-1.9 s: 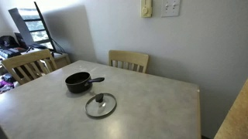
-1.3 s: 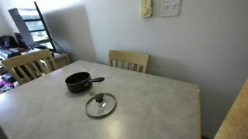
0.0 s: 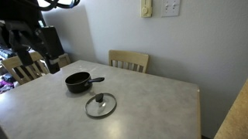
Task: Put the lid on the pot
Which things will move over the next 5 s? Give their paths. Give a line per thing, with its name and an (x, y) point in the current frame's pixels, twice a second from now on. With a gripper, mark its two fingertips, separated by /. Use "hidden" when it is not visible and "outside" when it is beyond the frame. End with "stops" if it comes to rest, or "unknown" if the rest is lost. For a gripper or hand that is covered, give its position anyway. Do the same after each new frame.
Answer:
gripper: (56, 71)/(30, 65) (72, 67)/(46, 64) (94, 70)/(70, 71) (95, 72)/(71, 73) (87, 76)/(66, 78) (89, 80)/(67, 84) (93, 80)/(72, 84) (93, 84)/(72, 88) (100, 88)/(80, 92) (100, 88)/(81, 91) (103, 87)/(84, 90)

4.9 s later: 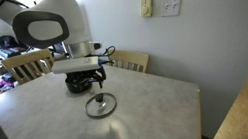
glass lid with black knob: (101, 105) (101, 105) (101, 105) (101, 105) (101, 105) (101, 105) (103, 104) (103, 100) (99, 90) (93, 79) (85, 70)
gripper: (101, 87)/(82, 91) (107, 88)/(89, 91) (106, 93)/(89, 96) (107, 98)/(91, 99) (106, 99)/(92, 99) (105, 101)/(98, 101) (106, 101)/(99, 101) (106, 95)/(99, 95) (104, 87)/(97, 87) (96, 75)/(89, 75) (88, 65)/(81, 65)

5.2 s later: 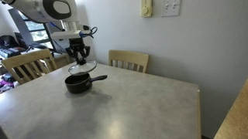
glass lid with black knob: (83, 68) (75, 70) (79, 76) (80, 75) (81, 75) (81, 75) (78, 76) (77, 77) stops
gripper: (85, 64)/(79, 64) (77, 66)/(72, 66) (81, 71)/(76, 72) (86, 72)/(81, 72) (85, 71)/(80, 71) (83, 71)/(78, 72) (80, 72)/(76, 72) (78, 73)/(74, 73) (78, 74)/(73, 74) (78, 74)/(71, 74) (80, 72)/(68, 72)

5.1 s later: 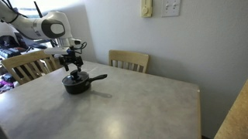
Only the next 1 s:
gripper: (80, 71)/(68, 71) (76, 65)/(64, 64) (72, 58)/(60, 58)

